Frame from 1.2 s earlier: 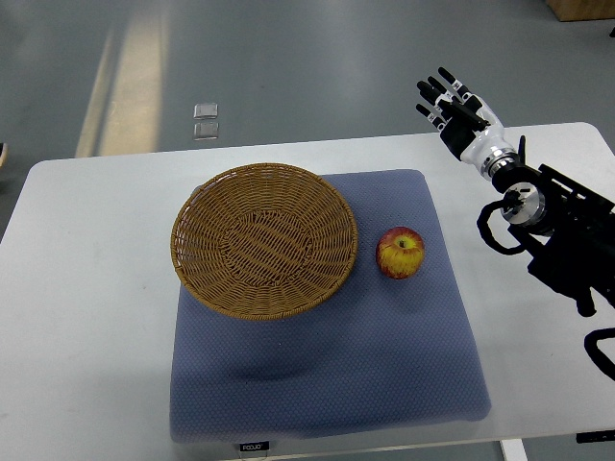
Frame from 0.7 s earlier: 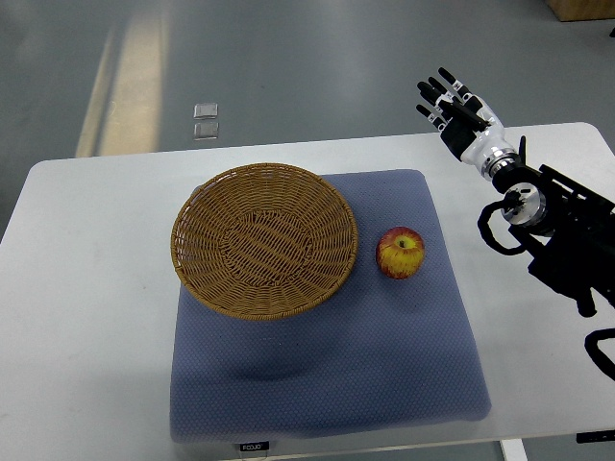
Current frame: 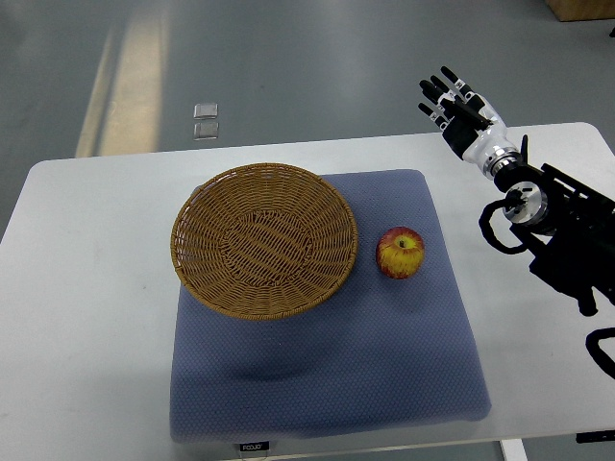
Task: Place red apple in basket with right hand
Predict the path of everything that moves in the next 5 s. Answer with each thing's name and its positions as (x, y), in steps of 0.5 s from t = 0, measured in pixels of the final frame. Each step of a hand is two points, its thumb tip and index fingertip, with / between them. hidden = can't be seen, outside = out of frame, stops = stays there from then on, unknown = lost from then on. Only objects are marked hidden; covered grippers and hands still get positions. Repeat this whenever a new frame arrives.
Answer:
red apple: (400, 253) (400, 253) (400, 253) (400, 253) (400, 253) (400, 253) (400, 253) (399, 252) (397, 248) (394, 227) (367, 183)
black and white robot hand: (424, 90)/(443, 68) (439, 80)/(459, 58) (474, 51)/(485, 24) (464, 75)/(434, 34) (417, 204)/(365, 139) (430, 265)/(373, 214) (420, 272)/(365, 222) (408, 278)/(356, 233) (401, 270)/(365, 239) (395, 248)/(365, 223) (370, 206)/(337, 179)

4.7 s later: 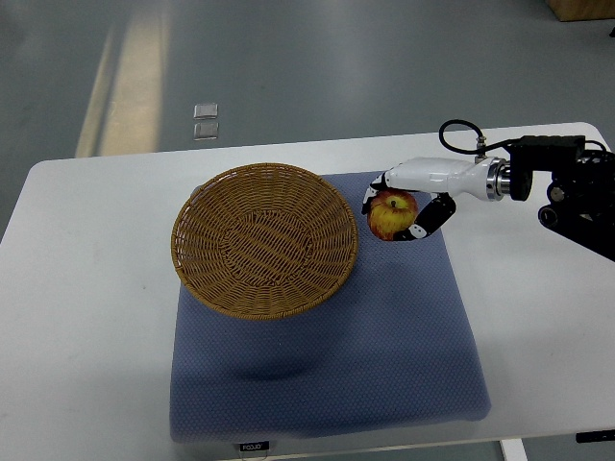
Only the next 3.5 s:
red apple: (392, 214) (352, 163) (265, 191) (268, 221) (258, 226) (252, 229) (256, 230) (266, 234)
black and white robot hand: (394, 236)/(363, 211) (355, 187)/(322, 159) (268, 216)/(234, 187) (267, 245)/(233, 209) (266, 240)/(223, 189) (276, 206)/(238, 138) (324, 135)/(314, 69) (406, 76)/(423, 44)

